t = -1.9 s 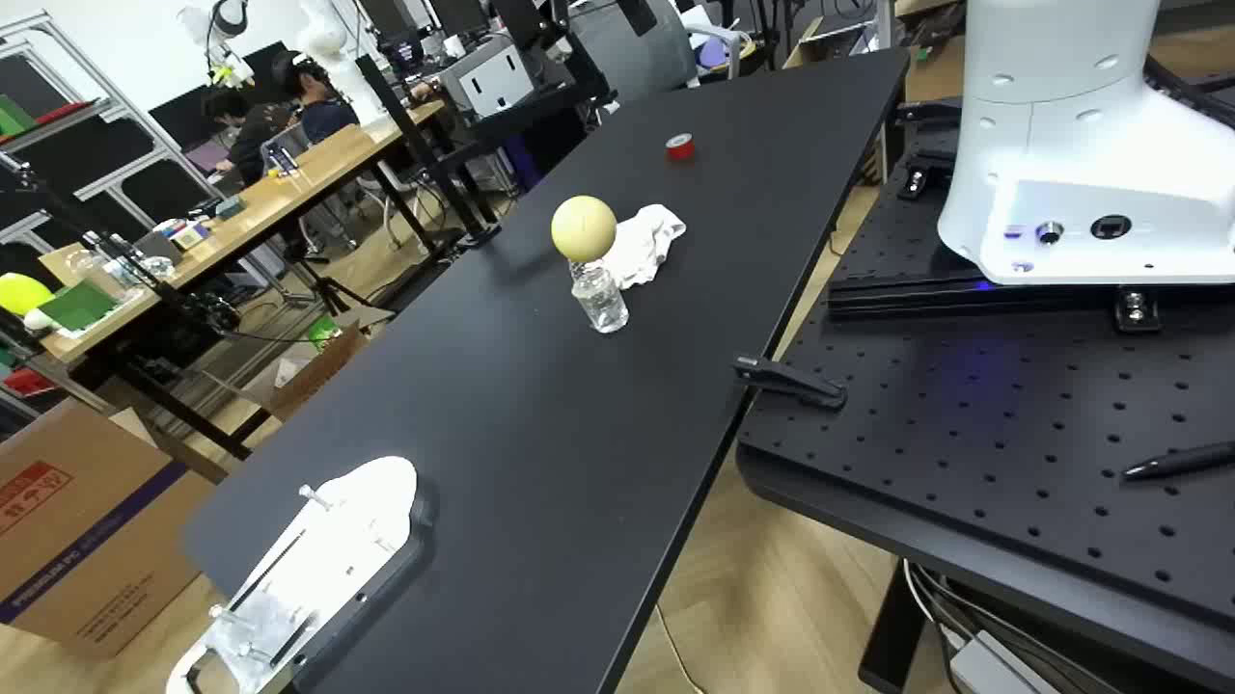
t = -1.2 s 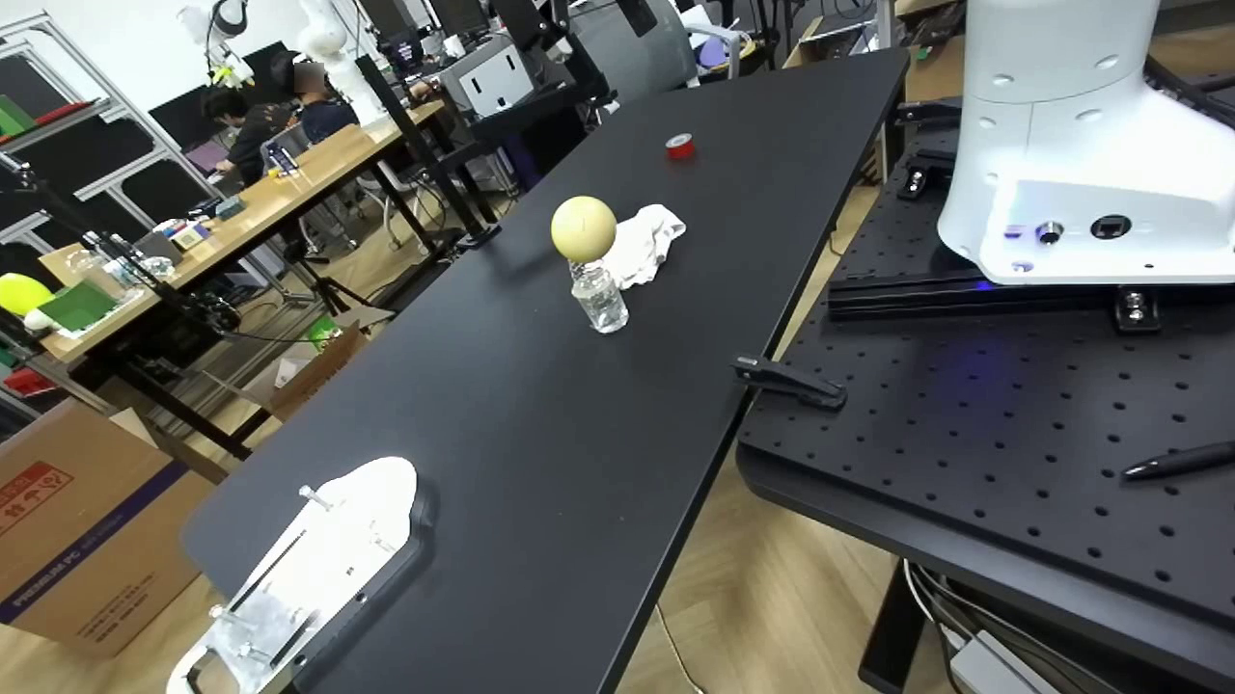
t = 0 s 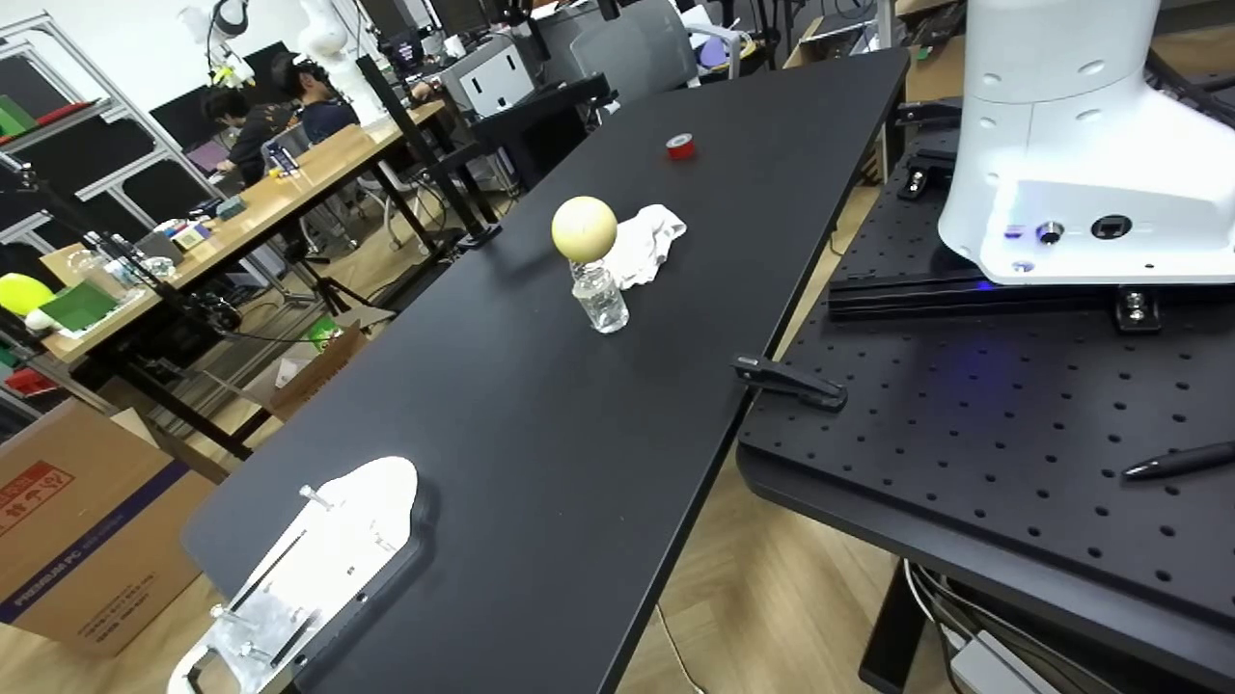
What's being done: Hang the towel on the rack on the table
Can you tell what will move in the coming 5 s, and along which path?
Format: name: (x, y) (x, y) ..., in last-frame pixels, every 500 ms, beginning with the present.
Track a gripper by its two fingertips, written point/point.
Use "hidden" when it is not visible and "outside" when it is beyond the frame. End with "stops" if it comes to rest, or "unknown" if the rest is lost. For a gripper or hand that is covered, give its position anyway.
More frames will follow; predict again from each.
black two-finger gripper: (546, 54)/(614, 17) (551, 57)/(617, 20) (560, 64)/(621, 27) (579, 116)/(638, 80) (579, 156)/(631, 118) (582, 175)/(641, 142) (586, 194)/(651, 166) (590, 212)/(661, 190) (610, 224)/(673, 202) (626, 238)/(666, 219) (610, 224)/(638, 210)

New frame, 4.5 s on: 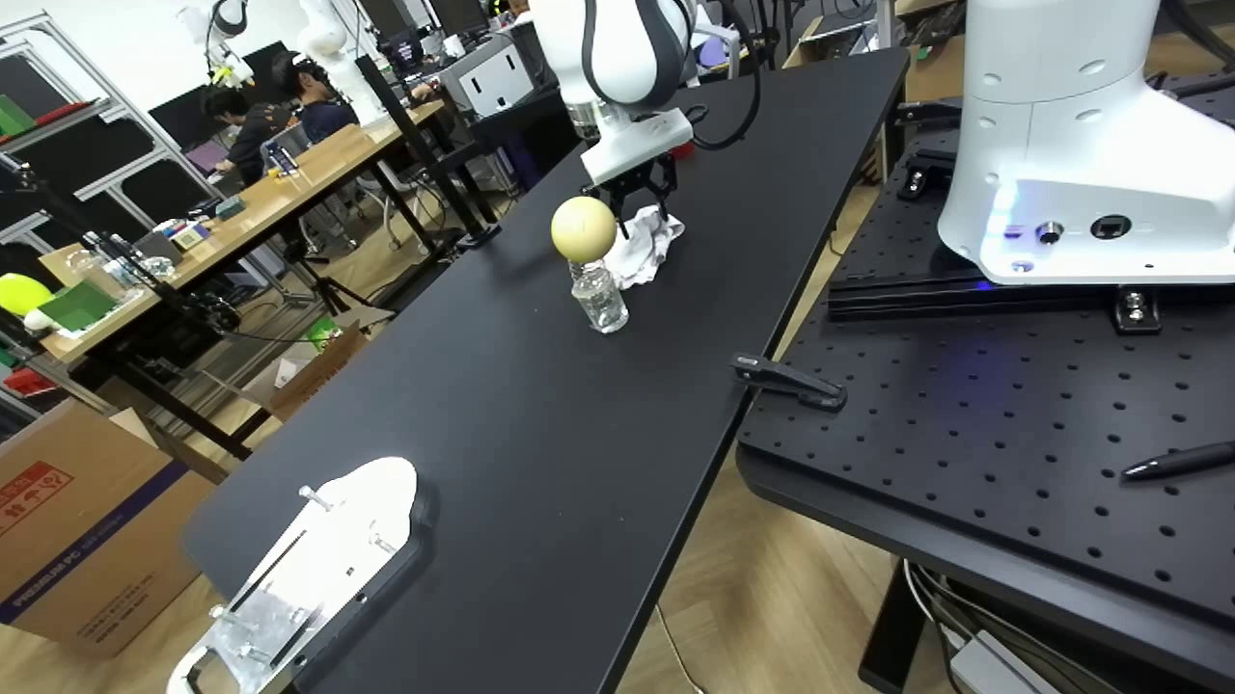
white towel: (639, 245) (628, 245) (617, 245) (599, 220) (567, 146) (536, 71) (530, 16) (558, 24) (566, 35) (576, 53) (581, 74)
black two-finger gripper: (627, 239)/(666, 220) (608, 223)/(636, 210) (590, 207)/(606, 200) (577, 197)/(587, 193) outside outside outside outside outside outside outside

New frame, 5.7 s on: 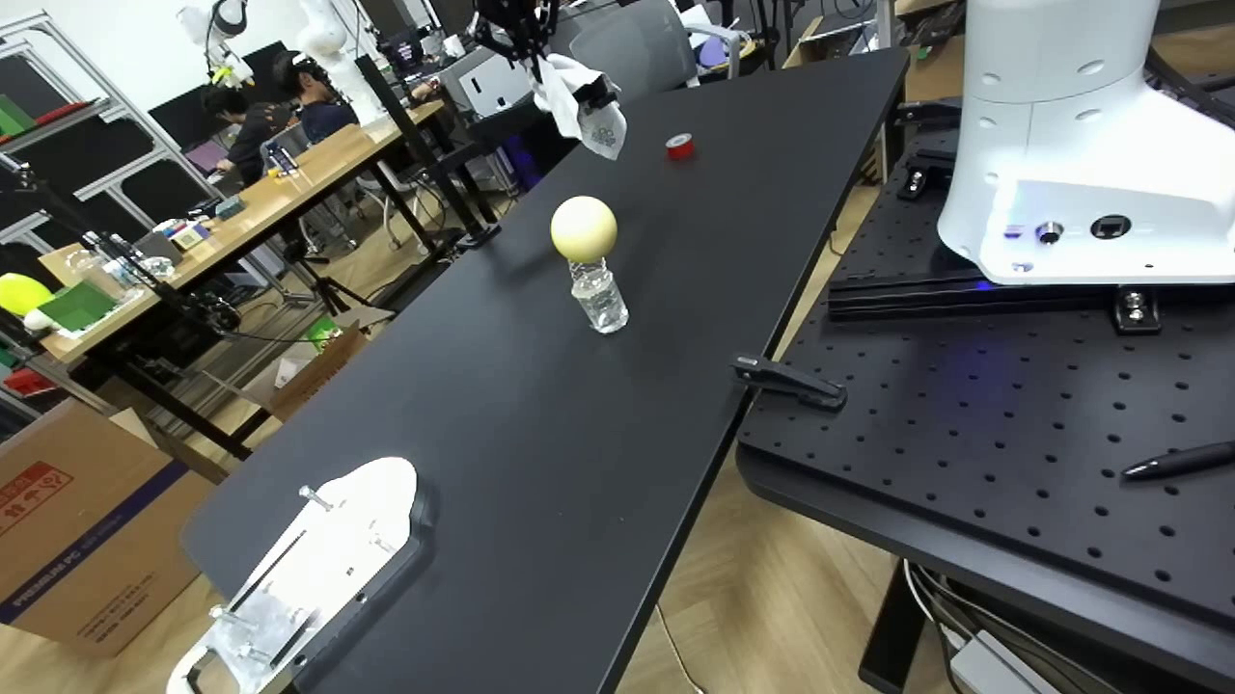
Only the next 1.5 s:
white towel: (581, 104) (585, 115) (586, 129) (585, 127)
black two-finger gripper: (536, 79)/(544, 75) (552, 106)/(567, 92) (532, 104)/(581, 83) (517, 104)/(585, 73)

